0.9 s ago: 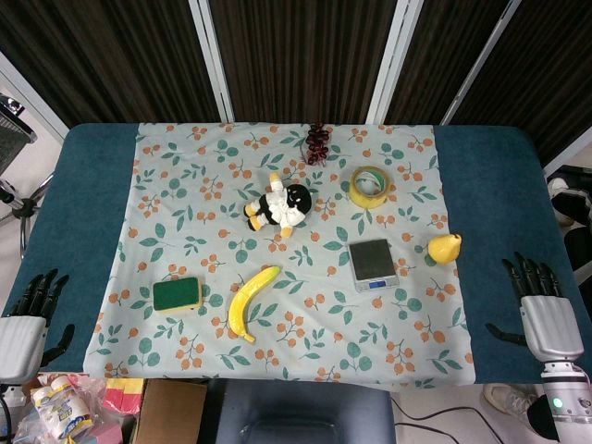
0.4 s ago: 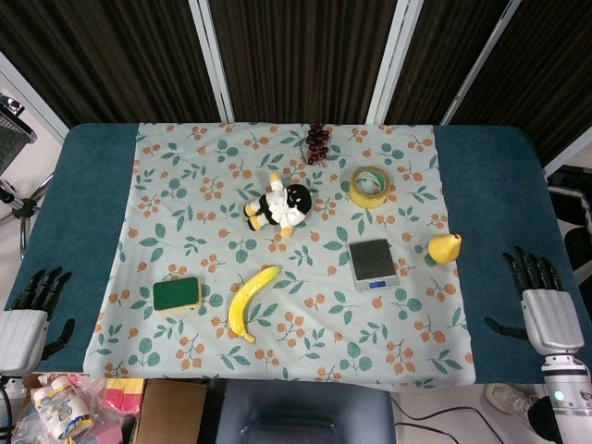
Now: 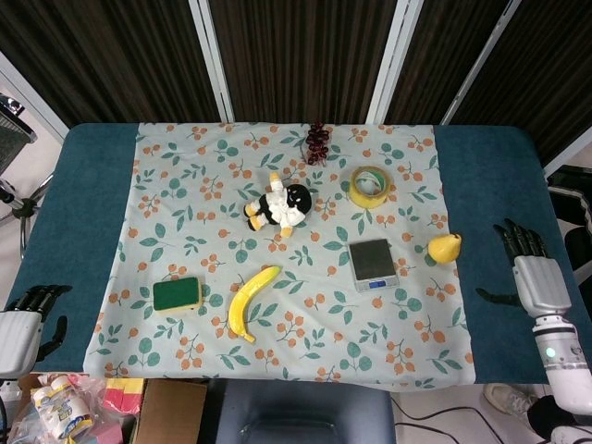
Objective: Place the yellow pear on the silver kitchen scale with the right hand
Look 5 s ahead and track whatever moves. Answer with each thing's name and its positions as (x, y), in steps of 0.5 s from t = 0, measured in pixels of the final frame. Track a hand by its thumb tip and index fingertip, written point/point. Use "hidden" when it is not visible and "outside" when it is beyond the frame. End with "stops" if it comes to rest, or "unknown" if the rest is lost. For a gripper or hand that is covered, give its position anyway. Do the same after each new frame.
yellow pear: (444, 248) (444, 248) (444, 248) (447, 245) (434, 234) (391, 254) (387, 256) (384, 261) stops
left robot hand: (63, 317)/(71, 288) (58, 317)/(70, 298) (56, 315)/(68, 300) (54, 314)/(67, 294) (56, 314)/(68, 292) (57, 314)/(66, 289) (58, 315)/(68, 289) (58, 316)/(68, 290) (59, 317)/(68, 291) (62, 315)/(72, 288) (64, 315)/(73, 289)
right robot hand: (477, 290)/(494, 226) (458, 271)/(471, 217) (445, 266)/(456, 221) (445, 259)/(457, 230) (432, 251)/(444, 220) (395, 269)/(399, 238) (391, 271)/(393, 239) (389, 276)/(390, 238) (405, 283)/(406, 225) (466, 299)/(479, 235) (508, 314)/(532, 252)

